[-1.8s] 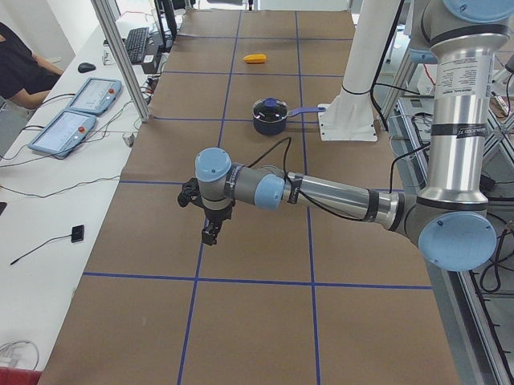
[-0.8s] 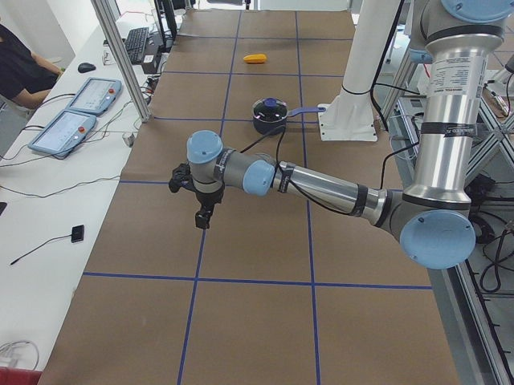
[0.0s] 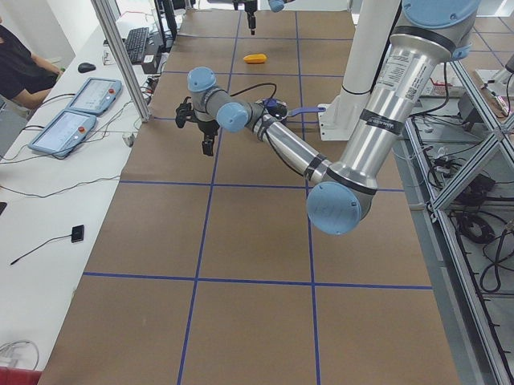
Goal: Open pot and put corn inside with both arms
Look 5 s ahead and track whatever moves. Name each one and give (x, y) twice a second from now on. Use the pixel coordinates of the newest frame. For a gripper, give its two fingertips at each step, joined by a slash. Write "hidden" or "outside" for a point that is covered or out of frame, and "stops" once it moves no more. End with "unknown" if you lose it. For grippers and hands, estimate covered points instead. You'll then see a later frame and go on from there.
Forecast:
yellow corn cob: (255, 59) (255, 59) (255, 59) (255, 59) (255, 59) (255, 60) hidden hidden hidden hidden (246, 66)
robot's left gripper: (210, 157)/(214, 138) (220, 134)/(222, 118) (225, 129)/(227, 113) (225, 128)/(228, 112) (225, 127)/(228, 111) (225, 126)/(228, 111) (226, 122)/(229, 107) (244, 112)/(246, 98) (259, 110)/(261, 97) (266, 107)/(269, 95) (266, 109)/(268, 97)
robot's right gripper: (253, 34)/(250, 28) (255, 49)/(253, 43) (258, 60)/(256, 52) (259, 63)/(255, 56) (259, 63)/(257, 58) (259, 62)/(257, 59) (257, 61)/(255, 58) (250, 62)/(248, 59) (248, 63)/(246, 60) (250, 68)/(248, 66) (251, 70)/(250, 67)

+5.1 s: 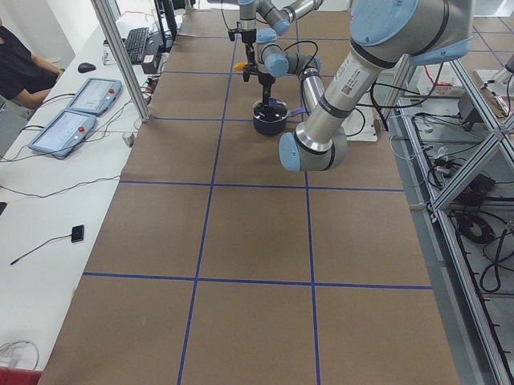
glass lid with blue knob: (270, 108) (266, 107) (261, 106) (251, 113) (240, 126) (234, 155) (229, 181) (225, 192) (222, 203) stops
yellow corn cob: (246, 67) (255, 74) (264, 81) (272, 92) (277, 113) hidden (269, 116) stops
robot's left gripper: (266, 109)/(268, 98) (267, 108)/(268, 100) (261, 103)/(263, 94) (244, 111)/(247, 101) (235, 123)/(239, 113) (229, 150)/(235, 140) (221, 180)/(228, 169) (214, 200)/(221, 189) (214, 205)/(221, 193) (212, 204)/(221, 190) (202, 198)/(213, 181)
robot's right gripper: (252, 70)/(250, 67) (255, 72)/(253, 70) (265, 84)/(263, 81) (277, 96)/(274, 93) (286, 104)/(281, 100) (283, 101)/(277, 95) (274, 96)/(269, 91) (267, 92)/(262, 87) (265, 92)/(260, 86) (264, 91)/(259, 85) (256, 84)/(252, 78)

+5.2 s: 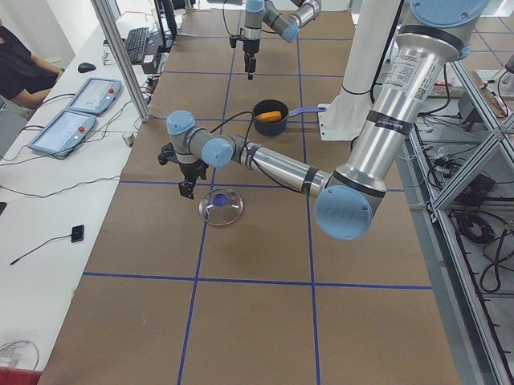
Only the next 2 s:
robot's left gripper: (190, 199)/(202, 181) (183, 225)/(197, 205) (196, 248)/(209, 225) (198, 260)/(211, 235) (198, 260)/(210, 236)
robot's right gripper: (248, 79)/(246, 72) (229, 59)/(229, 51) (223, 37)/(224, 28) (240, 16)/(239, 7) (254, 11)/(254, 4)

